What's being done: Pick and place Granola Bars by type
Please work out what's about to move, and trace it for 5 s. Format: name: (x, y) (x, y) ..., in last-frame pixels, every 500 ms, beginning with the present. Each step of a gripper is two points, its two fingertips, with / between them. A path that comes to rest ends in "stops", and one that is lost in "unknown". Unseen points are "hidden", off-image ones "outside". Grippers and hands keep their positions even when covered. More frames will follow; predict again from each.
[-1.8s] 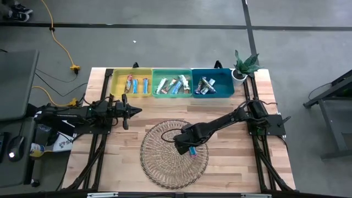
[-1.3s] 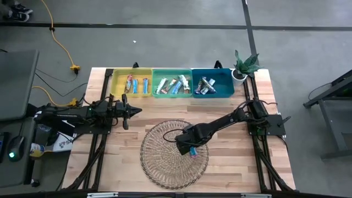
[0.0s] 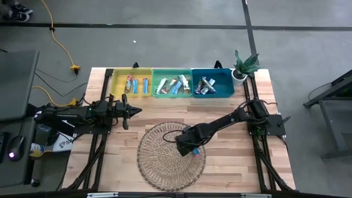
blue granola bar with pink end: (193, 146) (193, 140) (189, 132) (169, 116) (164, 102) (156, 75) (141, 71) (142, 73) (145, 77) (144, 82) (145, 81)
robot's right gripper: (190, 147)/(193, 146) (191, 149)/(192, 148) (187, 138)/(188, 138) (165, 117)/(165, 117) (162, 106)/(162, 106) (158, 75)/(158, 74) (130, 73)/(130, 72) (141, 75)/(142, 74) (142, 79)/(143, 78) (141, 84)/(142, 83) (142, 81)/(144, 80)

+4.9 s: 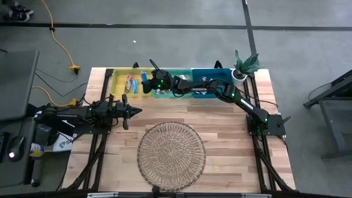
robot's right gripper: (142, 82)/(144, 81) (143, 80)/(145, 79) (143, 82)/(145, 81) (142, 83)/(145, 81) (141, 84)/(145, 81) (140, 92)/(143, 84) (143, 94)/(145, 85) (140, 86)/(144, 77) (153, 83)/(154, 77) (169, 96)/(169, 96) (176, 102)/(176, 102)

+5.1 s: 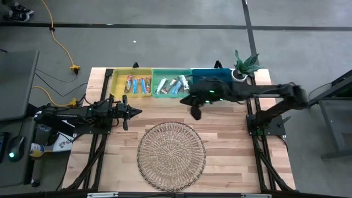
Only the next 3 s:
robot's right gripper: (180, 102)/(180, 102) (207, 102)/(207, 102) (219, 107)/(219, 107) (219, 117)/(219, 117) (217, 116)/(217, 116) (217, 119)/(217, 119) (225, 95)/(225, 95)

